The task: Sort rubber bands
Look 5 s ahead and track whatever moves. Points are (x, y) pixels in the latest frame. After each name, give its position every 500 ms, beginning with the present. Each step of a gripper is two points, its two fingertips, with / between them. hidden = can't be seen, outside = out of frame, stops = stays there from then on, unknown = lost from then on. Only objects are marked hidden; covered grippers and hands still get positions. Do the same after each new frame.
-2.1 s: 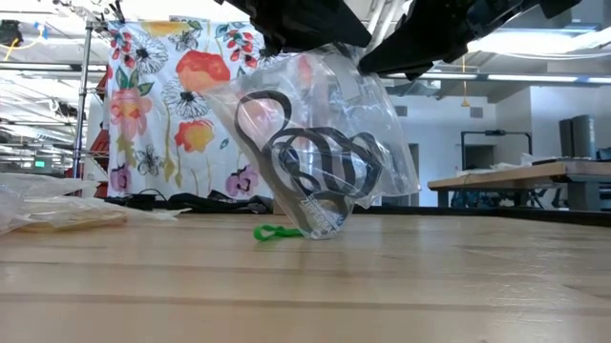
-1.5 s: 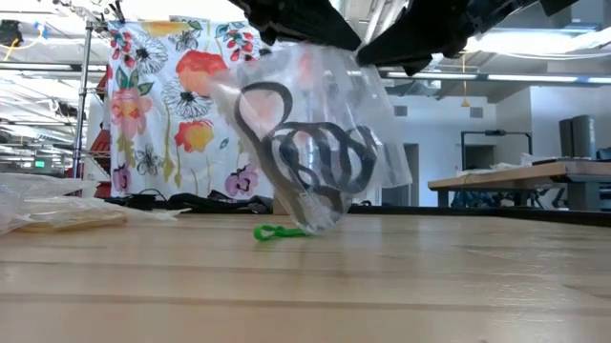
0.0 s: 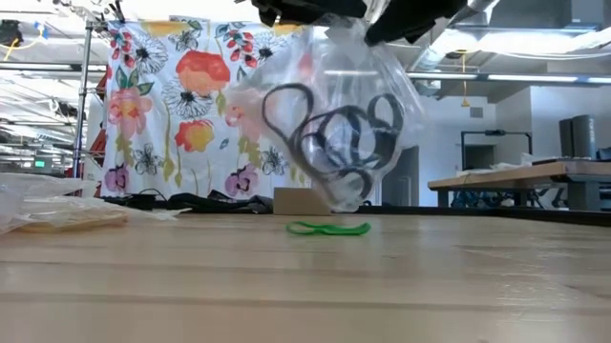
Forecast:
clear zipper bag of black rubber bands: (327, 112) (338, 114) (348, 120) (357, 129) (365, 137) (368, 138) (368, 139) (367, 139) (367, 139) (360, 129) (351, 117)
robot's left gripper: (352, 23)/(363, 13) (359, 21)/(367, 9) (365, 13)/(366, 13) (361, 0)/(361, 0) outside (359, 16)/(362, 14) (358, 43)/(370, 39) (366, 46)/(378, 36) (372, 42)/(373, 42) (371, 35)/(371, 35) (370, 18)/(370, 18)
robot's right gripper: (368, 41)/(367, 42) (367, 42)/(366, 43) (370, 46)/(369, 48) (373, 50)/(372, 51) (389, 74)/(388, 75) (386, 70)/(385, 71) (387, 72)/(386, 73) (387, 71)/(386, 72) (387, 71)/(386, 72) (387, 70)/(386, 71) (396, 75)/(395, 76)

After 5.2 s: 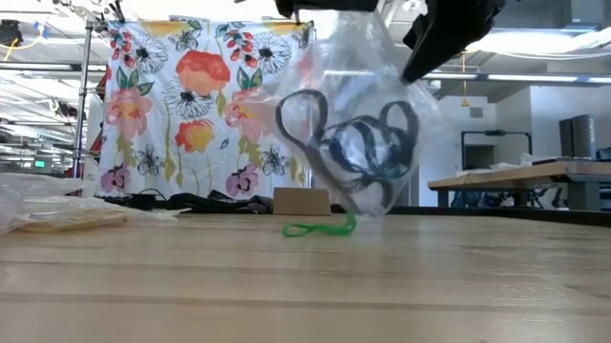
clear zipper bag of black rubber bands: (347, 112) (337, 77) (325, 67) (320, 64) (319, 66) (328, 77) (340, 92) (351, 107) (365, 118) (379, 129) (351, 116)
robot's left gripper: outside outside outside outside outside outside outside (372, 24)/(379, 19) (377, 46)/(383, 40) (365, 52)/(365, 52) (345, 38)/(345, 38)
robot's right gripper: (407, 86)/(406, 87) (419, 94)/(417, 94) (426, 95)/(424, 96) (384, 38)/(376, 48) (370, 31)/(366, 36) (368, 34)/(368, 34) (372, 39)/(372, 39) (386, 61)/(386, 61) (391, 58)/(391, 58) (378, 60)/(377, 61) (432, 25)/(415, 43)

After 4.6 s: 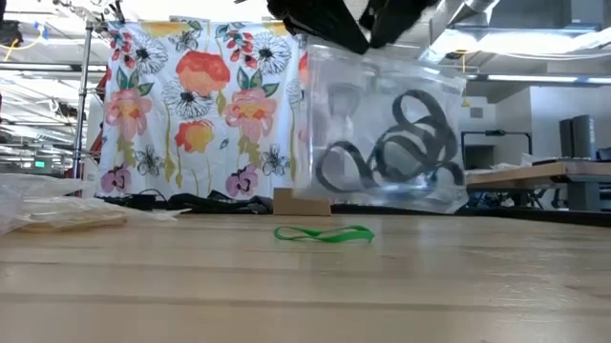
clear zipper bag of black rubber bands: (382, 131) (338, 109) (345, 77) (352, 52) (357, 56) (360, 75) (346, 87) (334, 97) hidden hidden hidden
robot's left gripper: (363, 50)/(363, 50) (335, 27)/(335, 27) outside outside outside (351, 39)/(360, 21) (346, 47)/(350, 37) (343, 50)/(343, 50) (280, 32)/(280, 32) outside outside
robot's right gripper: (376, 43)/(373, 47) (444, 27)/(426, 43) (437, 50)/(422, 62) (414, 23)/(405, 33) (414, 19)/(414, 19) (401, 42)/(401, 42) (385, 52)/(385, 52) (384, 49)/(383, 51) (418, 38)/(407, 52) (429, 64)/(419, 76) (372, 75)/(363, 91)

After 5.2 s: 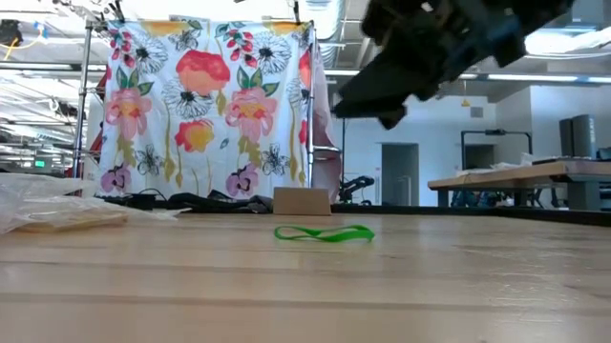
clear zipper bag of black rubber bands: hidden hidden (3, 125) (4, 142) (3, 162) hidden hidden (14, 184) stops
clear zipper bag of green rubber bands: (17, 195) (17, 195) (17, 195) (17, 195) (17, 195) (41, 180) (65, 164) (315, 145) (344, 152) (327, 130) (329, 129)
robot's left gripper: outside outside outside outside outside outside outside outside (276, 16)/outside (326, 69)/(328, 55) (335, 97)/(335, 96)
robot's right gripper: (338, 99)/(333, 112) (279, 93)/(274, 110) (143, 122)/(150, 143) (106, 155)/(118, 173) (94, 154)/(109, 171) (53, 188)/(67, 201) (147, 114)/(147, 114) (343, 77)/(343, 77) (399, 86)/(398, 87) (388, 70)/(388, 71) (389, 53)/(385, 60)

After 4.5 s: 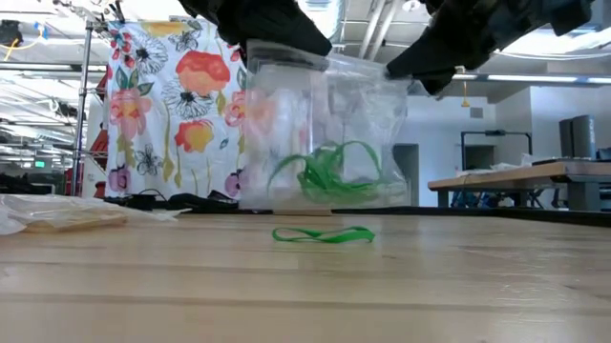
clear zipper bag of green rubber bands: (327, 130) (329, 129) (330, 127) (328, 122) (323, 116) (312, 109) (312, 117) (306, 116) (308, 118) stops
robot's left gripper: (326, 69)/(328, 55) (335, 97)/(335, 96) (323, 86)/(323, 86) (327, 79)/(327, 79) (329, 77)/(331, 74) (347, 34)/(355, 23) (362, 30)/(373, 12) (379, 59)/(389, 45) (383, 48)/(391, 39) (378, 56)/(382, 51) (379, 57)/(379, 56)
robot's right gripper: (388, 70)/(388, 71) (389, 53)/(385, 60) (390, 52)/(381, 71) (377, 71)/(376, 72) (375, 56)/(375, 56) (383, 60)/(383, 60) (376, 66)/(376, 66) (374, 63)/(374, 63) (376, 66)/(376, 66) stops

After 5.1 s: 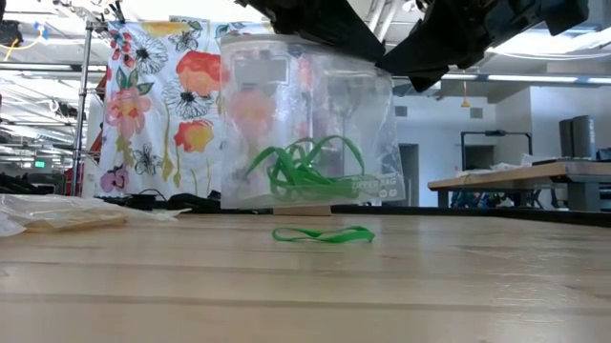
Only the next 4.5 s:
clear zipper bag of green rubber bands: (309, 123) (314, 134) (319, 142) (320, 138) (320, 133) (321, 129) (321, 133) (321, 136) (317, 136) (303, 134)
robot's left gripper: (378, 58)/(378, 58) (373, 60)/(374, 59) (364, 70)/(364, 69) (341, 74)/(341, 73) (277, 72)/(277, 71) (278, 63)/(278, 62) (272, 68)/(272, 68) (278, 63)/(277, 62) (288, 54)/(288, 54) (284, 59)/(284, 59)
robot's right gripper: (376, 68)/(376, 68) (376, 68)/(376, 68) (375, 73)/(375, 73) (377, 73)/(377, 73) (378, 62)/(378, 62) (368, 36)/(366, 39) outside/(345, 12) (330, 45)/(326, 67) (335, 66)/(333, 83) (321, 24)/(319, 46)

